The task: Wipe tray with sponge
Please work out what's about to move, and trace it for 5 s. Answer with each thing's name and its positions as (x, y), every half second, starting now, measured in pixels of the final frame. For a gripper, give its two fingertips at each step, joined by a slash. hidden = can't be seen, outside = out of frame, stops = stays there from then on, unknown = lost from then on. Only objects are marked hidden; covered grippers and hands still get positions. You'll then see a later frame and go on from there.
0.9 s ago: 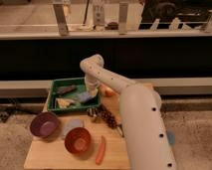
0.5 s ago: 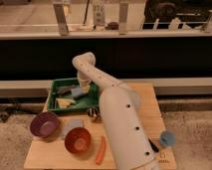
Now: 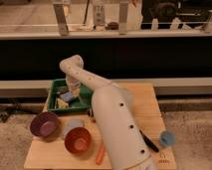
blue sponge: (68, 96) (73, 101) (76, 100) stops
robot's right gripper: (74, 93)/(73, 92) (80, 97)/(79, 96) (83, 96)/(82, 95) stops

